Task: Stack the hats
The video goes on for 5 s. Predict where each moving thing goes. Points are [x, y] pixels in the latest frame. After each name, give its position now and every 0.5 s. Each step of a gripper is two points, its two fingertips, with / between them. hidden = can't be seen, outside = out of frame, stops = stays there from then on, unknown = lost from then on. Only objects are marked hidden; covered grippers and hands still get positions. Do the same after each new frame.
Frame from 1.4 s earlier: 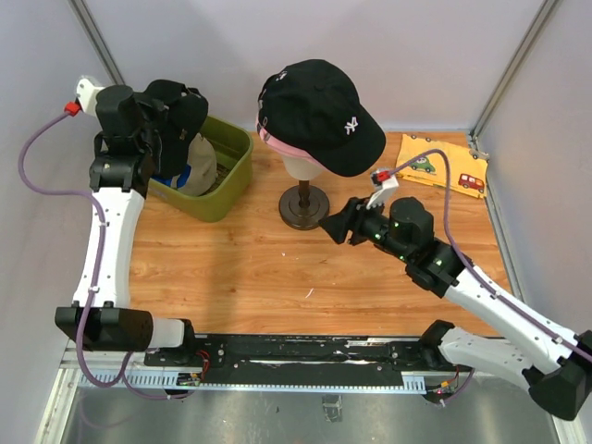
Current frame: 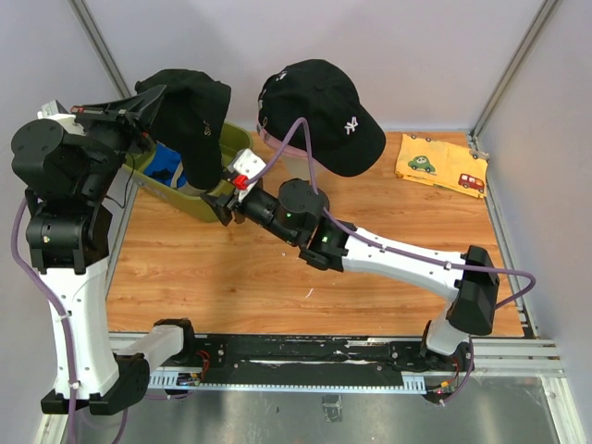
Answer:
black cap with gold letter R: [190, 120] [191, 117] [191, 113] [258, 62] [262, 47] [269, 56] [280, 59] [290, 62] [291, 64] [293, 63] [292, 70]
robot's left gripper: [164, 87]/[164, 87] [166, 85]/[166, 85] [163, 82]/[163, 82] [163, 62]/[157, 54] [161, 49]/[154, 40] [185, 62]/[179, 52] [224, 63]/[217, 51] [231, 51]/[217, 43] [243, 52]/[225, 42] [247, 60]/[226, 48] [245, 51]/[232, 44]
robot's right gripper: [200, 195]/[216, 175] [193, 187]/[209, 170] [201, 178]/[203, 176] [248, 128]/[249, 127] [262, 95]/[261, 95] [287, 101]/[286, 102] [309, 105]/[307, 106] [309, 109]/[308, 110] [309, 109]/[307, 111] [310, 108]/[308, 110] [307, 119]/[306, 120]

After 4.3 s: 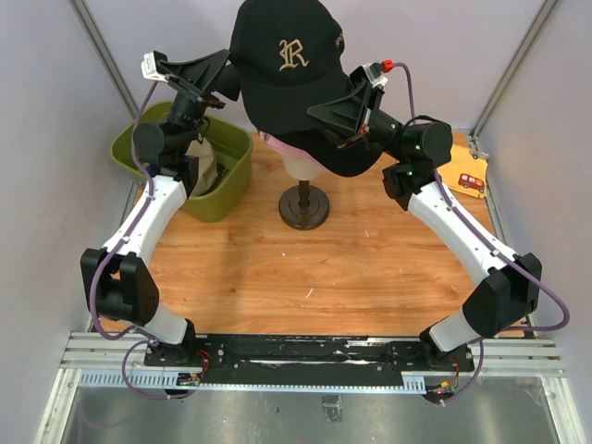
black cap with gold letter R: [290, 65] [293, 67] [293, 74] [307, 73] [311, 76] [315, 80] [322, 85] [325, 91] [327, 96] stops
robot's left gripper: [247, 60]/[228, 50] [246, 52]/[223, 41] [240, 51]/[240, 51] [259, 57]/[259, 57] [259, 60]/[259, 60] [274, 74]/[274, 74] [286, 84]/[286, 84] [288, 96]/[288, 96] [293, 106]/[294, 106] [285, 113]/[287, 110] [277, 128]/[280, 124]
robot's right gripper: [308, 110]/[306, 111] [307, 117]/[306, 118] [309, 122]/[308, 124] [332, 116]/[331, 118] [356, 101]/[349, 107] [364, 96]/[358, 102] [372, 89]/[366, 94] [367, 85]/[363, 90] stops

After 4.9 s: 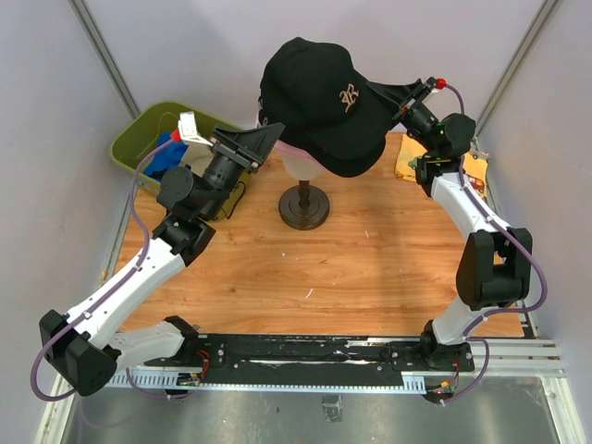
robot's left gripper: [279, 128]/[282, 123] [262, 131]/[266, 124] [233, 95]/[239, 81] [249, 87]/[254, 79] [252, 83]/[259, 76] [253, 91]/[263, 82] [258, 84]/[269, 77] [260, 82]/[261, 81] [260, 83]/[260, 83] stops
robot's right gripper: [367, 83]/[364, 87] [365, 86]/[362, 89] [363, 87]/[359, 92] [364, 88]/[360, 93] [363, 88]/[360, 93] [363, 88]/[359, 94] [362, 87]/[358, 93] [360, 88]/[357, 94] [373, 88]/[368, 97] [394, 104]/[390, 116] [381, 131]/[380, 142]

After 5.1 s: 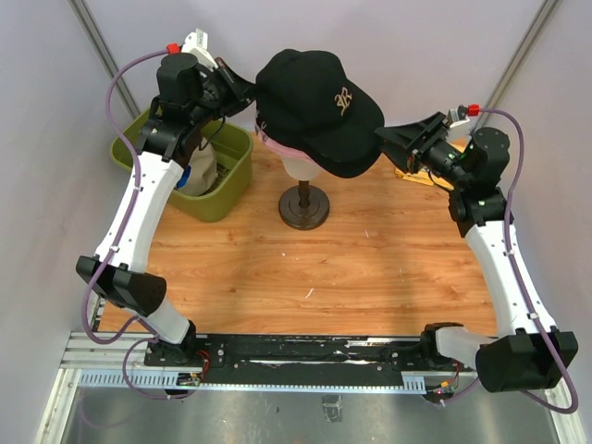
robot's left gripper: [259, 88]/[259, 88] [259, 88]/[259, 88] [255, 93]/[255, 93] [252, 93]/[252, 93] [250, 93]/[250, 93] [252, 95]/[252, 95] [254, 96]/[254, 96] [254, 96]/[254, 96] [255, 96]/[255, 96] [250, 98]/[255, 95] [241, 100]/[255, 92]

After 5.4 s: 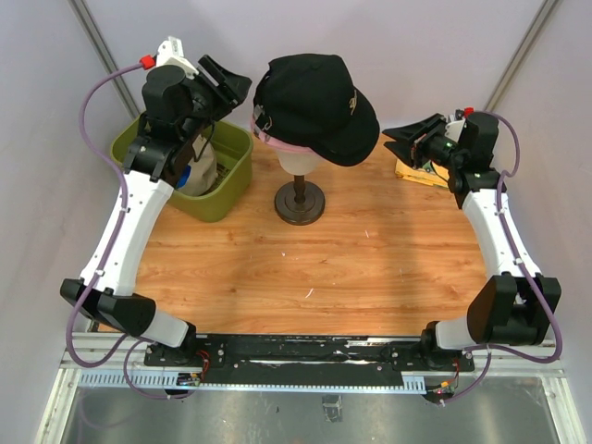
robot's left gripper: [232, 91]/[248, 79] [219, 86]/[235, 72] [221, 87]/[235, 76] [243, 74]/[257, 69] [256, 78]/[272, 74] [259, 81]/[267, 79] [260, 84]/[263, 83] stops
robot's right gripper: [384, 132]/[385, 143] [386, 132]/[386, 142] [391, 124]/[391, 134] [397, 102]/[399, 112] [393, 89]/[396, 99] [373, 50]/[378, 58] [333, 44]/[338, 51] [332, 57]/[336, 64] [378, 80]/[380, 88] [377, 97]/[379, 107] [376, 104]/[378, 113]

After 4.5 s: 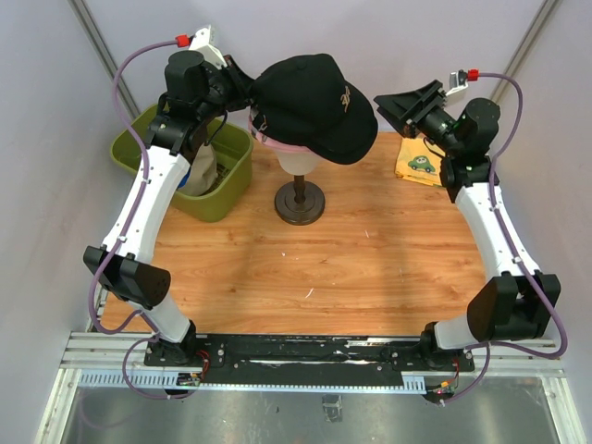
robot's left gripper: [258, 86]/[260, 85] [258, 86]/[260, 85] [258, 86]/[260, 85] [258, 86]/[260, 85] [257, 85]/[259, 84] [253, 86]/[253, 86] [251, 88]/[251, 88] [253, 85]/[253, 85] [243, 92]/[254, 86] [231, 90]/[247, 81] [231, 84]/[247, 76]
robot's right gripper: [377, 97]/[379, 107] [376, 104]/[378, 113] [371, 107]/[372, 116] [368, 103]/[368, 111] [364, 105]/[364, 106] [364, 98]/[364, 99] [368, 86]/[368, 87] [372, 79]/[371, 79] [372, 78]/[371, 80] [370, 81]/[370, 83] [369, 84]/[368, 86]

